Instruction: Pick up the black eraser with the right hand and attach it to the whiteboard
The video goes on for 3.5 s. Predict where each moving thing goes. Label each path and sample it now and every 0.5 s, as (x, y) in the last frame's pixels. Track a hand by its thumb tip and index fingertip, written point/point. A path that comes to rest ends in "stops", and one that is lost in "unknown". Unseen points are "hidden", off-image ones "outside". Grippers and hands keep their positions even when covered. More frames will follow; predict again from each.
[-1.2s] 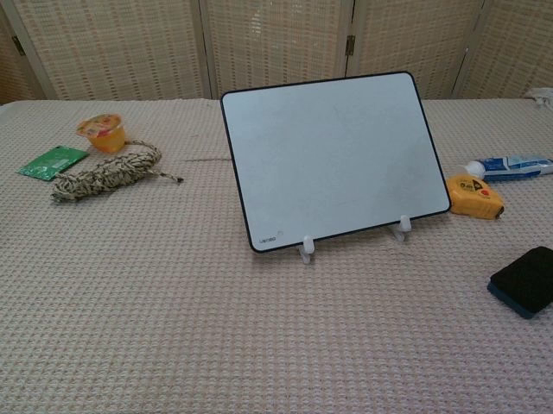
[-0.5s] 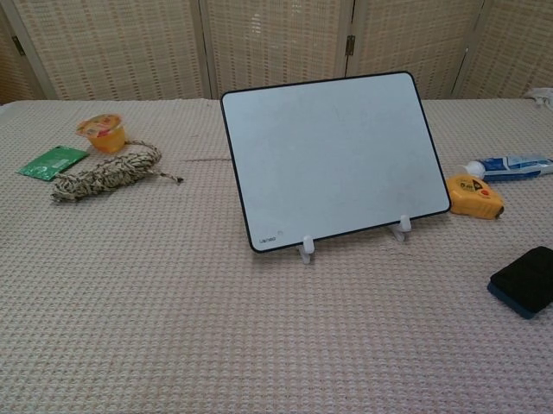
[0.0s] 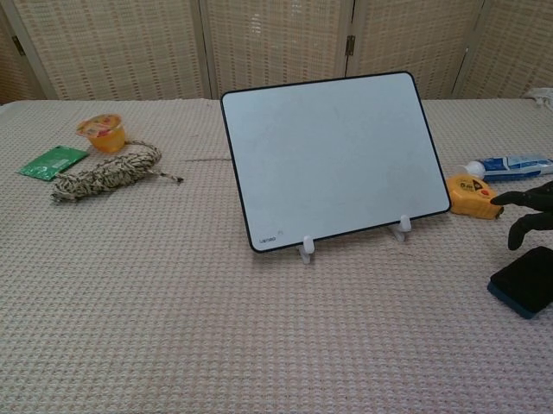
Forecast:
black eraser with blue base: (528, 281) (528, 281) (529, 279) (492, 205) (419, 154) (390, 142) (373, 138) (373, 138)
right hand: (551, 278)/(513, 247) (551, 285)/(515, 251) (551, 291)/(521, 259) (514, 218)/(486, 183) (436, 169)/(417, 134) (414, 159)/(391, 100) (408, 158)/(378, 68) outside

